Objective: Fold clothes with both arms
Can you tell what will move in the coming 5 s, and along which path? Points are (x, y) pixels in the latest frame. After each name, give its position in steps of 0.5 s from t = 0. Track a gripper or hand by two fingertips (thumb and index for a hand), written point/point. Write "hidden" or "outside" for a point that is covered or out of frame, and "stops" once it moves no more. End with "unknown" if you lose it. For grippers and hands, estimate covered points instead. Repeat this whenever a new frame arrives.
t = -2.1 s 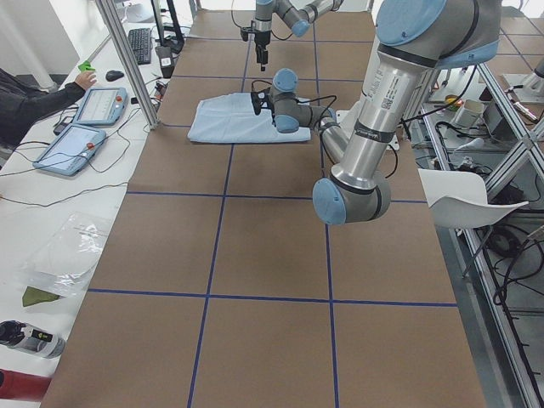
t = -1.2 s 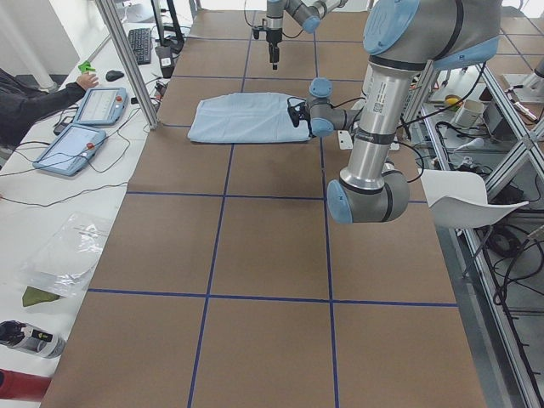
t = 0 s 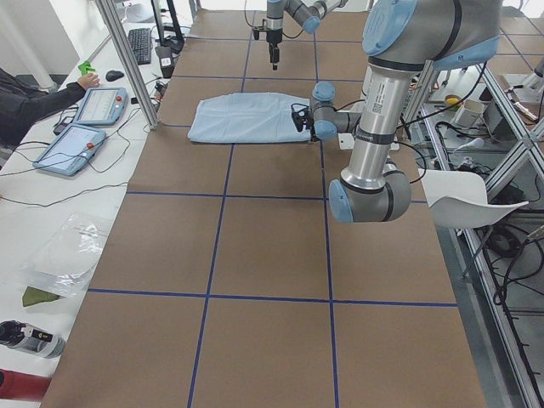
robot's left gripper: (312, 141)/(307, 129) (309, 140)/(306, 132) (307, 136)/(306, 134) stops
robot's right gripper: (275, 71)/(272, 64) (275, 71)/(272, 64) (275, 71)/(273, 64) (280, 76)/(279, 69) (292, 89)/(295, 82) (301, 103)/(308, 94) (302, 110)/(310, 100) (304, 113)/(312, 102) stops

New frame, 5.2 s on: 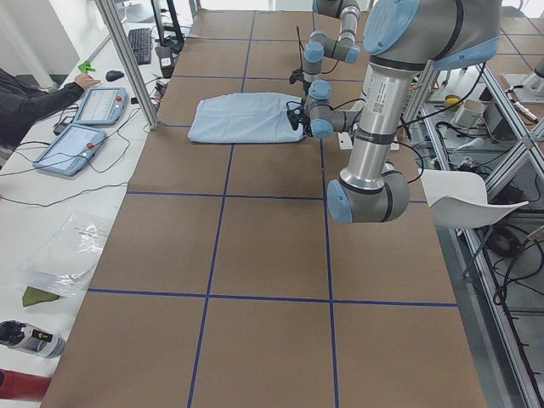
light blue shirt: (249, 119) (249, 119) (249, 119) (249, 119) (249, 119) (249, 119) (250, 119) (250, 118) (258, 119) (267, 119) (276, 121)
robot's left gripper: (304, 134)/(304, 134) (304, 134)/(304, 134) (304, 134)/(304, 134) (304, 134)/(304, 134) (304, 135)/(304, 135) (304, 135)/(304, 135) (304, 135)/(304, 135) (304, 132)/(304, 132) (308, 124)/(308, 123) (321, 116)/(321, 115) (338, 107)/(338, 107)
robot's right gripper: (306, 113)/(312, 105) (308, 114)/(314, 105) (308, 114)/(314, 106) (308, 114)/(314, 107) (308, 113)/(313, 106) (309, 111)/(311, 109) (310, 110)/(310, 110) (310, 108)/(310, 108) (311, 103)/(311, 103) (320, 96)/(320, 96) (333, 86)/(333, 86)

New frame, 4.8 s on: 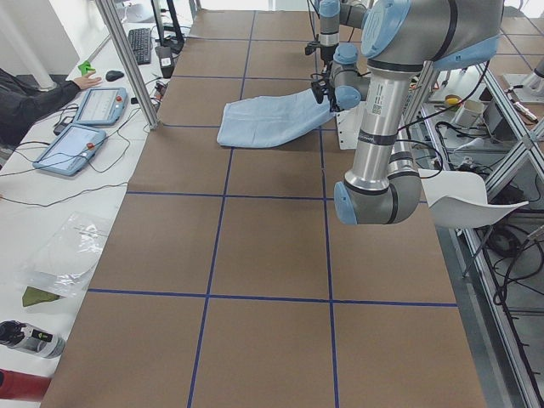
light blue shirt: (274, 120) (281, 122) (289, 124) (289, 125) (286, 126) (284, 127) (282, 127) (280, 127) stops
robot's left gripper: (331, 112)/(331, 112) (349, 99)/(349, 99) (346, 98)/(346, 98) (317, 102)/(317, 102) (303, 113)/(303, 113) (290, 116)/(290, 116) (273, 122)/(273, 122) (265, 130)/(265, 130) (262, 133)/(262, 132) (259, 134)/(259, 134) (257, 136)/(257, 136)
robot's right gripper: (329, 90)/(329, 89) (339, 81)/(339, 81) (332, 78)/(332, 78) (310, 82)/(310, 82) (296, 89)/(296, 89) (283, 90)/(283, 90) (273, 97)/(273, 96) (269, 101)/(269, 101) (265, 104)/(265, 104) (264, 106)/(264, 106) (261, 108)/(261, 108)

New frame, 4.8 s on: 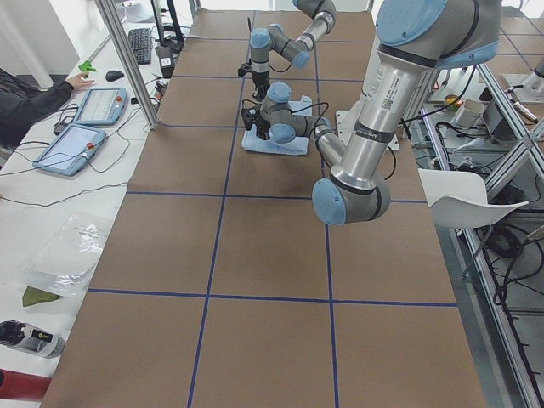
person's hand: (88, 73)/(94, 82) (88, 73)/(93, 82) (88, 73)/(94, 82) (90, 74)/(97, 81) (92, 73)/(98, 81) (90, 74)/(97, 81) (89, 75)/(94, 82) (89, 76)/(95, 82) (90, 78)/(95, 83) (51, 59)/(57, 59) (15, 40)/(21, 35)
robot's left gripper: (257, 136)/(257, 136) (256, 136)/(256, 136) (250, 141)/(246, 130) (248, 144)/(242, 126) (235, 156)/(231, 137) (216, 186)/(220, 165) (207, 237)/(218, 214) (225, 287)/(234, 259) (221, 286)/(232, 258) (226, 290)/(235, 262) (234, 296)/(241, 267)
robot's right gripper: (262, 107)/(262, 107) (259, 108)/(259, 107) (253, 108)/(259, 102) (249, 105)/(257, 96) (237, 78)/(242, 69) (238, 44)/(239, 35) (253, 19)/(251, 11) (265, 13)/(262, 6) (268, 14)/(266, 7) (265, 12)/(265, 5) (268, 11)/(270, 4)

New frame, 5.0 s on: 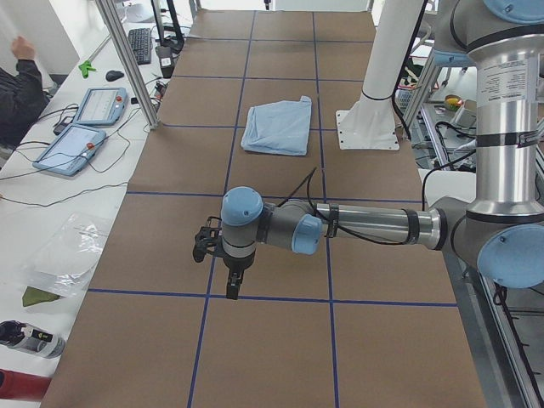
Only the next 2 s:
person's hand: (15, 41)/(21, 36) (11, 35)/(14, 30) (6, 30)/(6, 24) (3, 26)/(1, 20) (3, 27)/(1, 20)

